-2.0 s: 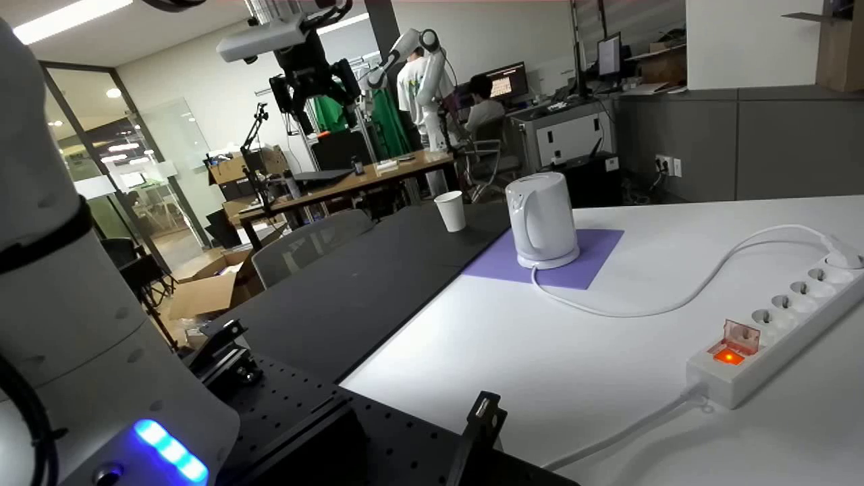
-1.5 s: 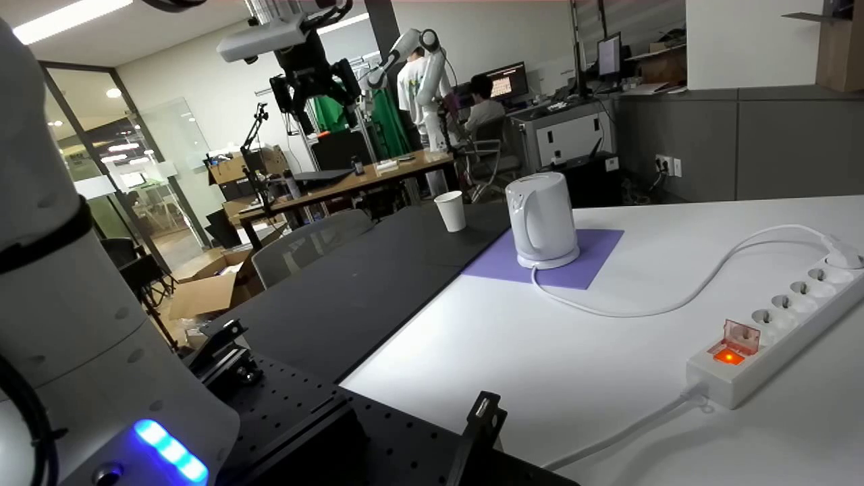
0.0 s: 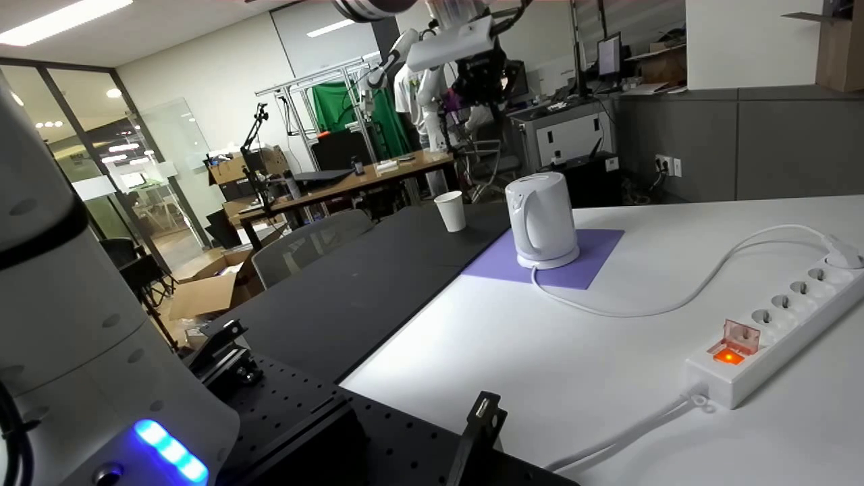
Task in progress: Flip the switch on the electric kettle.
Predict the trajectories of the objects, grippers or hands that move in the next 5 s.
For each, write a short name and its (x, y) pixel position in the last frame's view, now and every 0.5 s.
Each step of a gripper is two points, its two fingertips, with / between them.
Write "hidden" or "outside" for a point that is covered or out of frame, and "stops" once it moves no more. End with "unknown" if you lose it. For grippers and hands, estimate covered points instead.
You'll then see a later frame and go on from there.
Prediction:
gripper: (502, 120)/(502, 120) (513, 156)/(513, 156) (510, 166)/(510, 166) (511, 166)/(510, 166) (508, 177)/(508, 177) (510, 197)/(510, 197) (512, 206)/(512, 206) stops

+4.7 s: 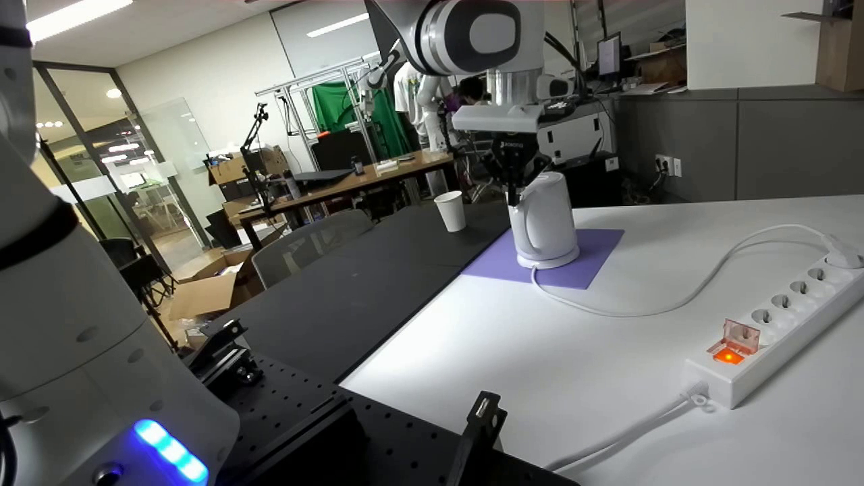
gripper: (515, 204)/(515, 203) (515, 215)/(515, 215) (513, 216)/(512, 216) (511, 200)/(511, 200) (512, 199)/(511, 199) (512, 201)/(512, 201) (514, 203)/(513, 203) (514, 206)/(514, 206) (507, 190)/(507, 190) (503, 158)/(495, 158) (525, 137)/(493, 146)

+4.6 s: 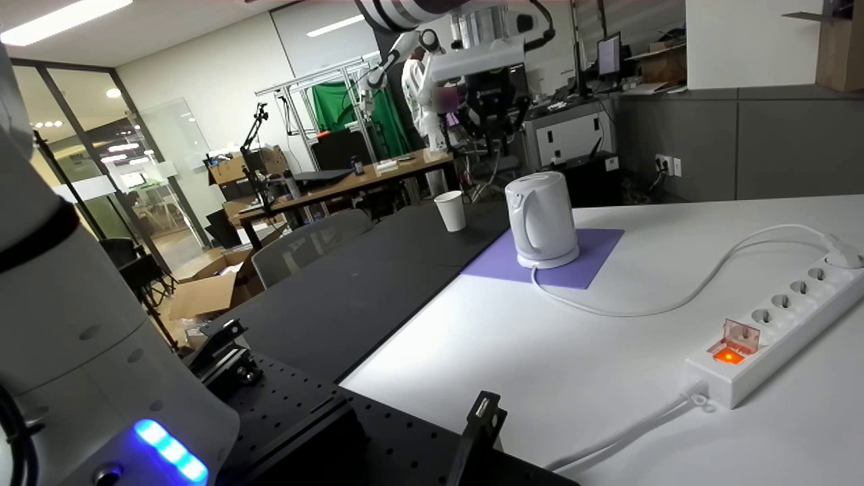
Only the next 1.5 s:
gripper: (507, 154)/(494, 156) (528, 133)/(491, 143) (527, 124)/(482, 135) (527, 125)/(482, 135)

